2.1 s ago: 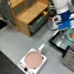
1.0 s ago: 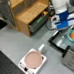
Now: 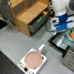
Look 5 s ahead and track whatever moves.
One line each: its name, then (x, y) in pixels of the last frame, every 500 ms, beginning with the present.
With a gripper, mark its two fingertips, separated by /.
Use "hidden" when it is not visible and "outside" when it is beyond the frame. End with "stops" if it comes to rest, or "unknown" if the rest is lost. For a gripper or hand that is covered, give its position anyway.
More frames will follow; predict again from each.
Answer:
teal bowl: (73, 35) (73, 35) (73, 35) (73, 34) (73, 33) (73, 33) (73, 32) (73, 30) (72, 30) stops
orange toy carrot: (73, 36) (73, 36) (73, 36) (73, 35) (73, 32) (73, 33) (73, 32) (73, 30) (73, 30) stops
gripper: (61, 34)/(71, 31) (61, 34)/(71, 31) (62, 33)/(72, 31) (66, 33)/(71, 32) (69, 33)/(69, 33) (69, 33)/(69, 33) (68, 31)/(69, 31) (66, 29)/(67, 29) (65, 29)/(65, 29) stops

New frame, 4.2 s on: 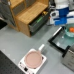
teal bowl: (72, 29) (72, 29) (72, 29) (71, 30) (71, 30) (69, 31) (68, 32) (66, 30) (65, 29) (60, 29) (55, 29)
orange toy carrot: (73, 30) (73, 30) (73, 30) (73, 30) (72, 31) (70, 33) (67, 36) (66, 34) (63, 33) (59, 33) (54, 33)
gripper: (65, 29)/(65, 29) (65, 29)/(65, 29) (65, 29)/(65, 29) (65, 29)/(65, 29) (65, 29)/(65, 29) (63, 28)/(63, 28) (61, 27)/(61, 28) (59, 26)/(60, 26) (57, 24)/(58, 24) (56, 24)/(56, 24) (49, 24)/(49, 25)

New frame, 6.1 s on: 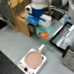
teal bowl: (45, 31) (40, 32) (35, 35) (30, 37) (24, 37) (21, 40) (21, 45) (21, 47) (19, 46) (18, 47) (18, 48)
orange toy carrot: (44, 35) (39, 37) (35, 39) (29, 41) (24, 41) (22, 44) (22, 48) (21, 51) (19, 50) (18, 50) (18, 51)
gripper: (38, 26)/(38, 26) (33, 28)/(33, 28) (29, 30)/(29, 30) (23, 32)/(24, 32) (17, 32)/(18, 33) (12, 34)/(13, 34) (14, 39)/(14, 39) (15, 43)/(15, 44) (12, 42)/(12, 42) (12, 43)/(12, 43) (12, 44)/(12, 44)

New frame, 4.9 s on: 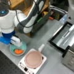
orange toy carrot: (18, 51) (19, 51) (19, 50) (19, 50) stops
gripper: (12, 44)/(12, 44) (12, 44)/(12, 44) (10, 43)/(14, 45) (9, 42)/(17, 46) (10, 39)/(18, 43) (12, 36)/(20, 40) (18, 35)/(26, 40) (28, 33)/(36, 39) (37, 29)/(47, 34) (40, 25)/(50, 30) unknown

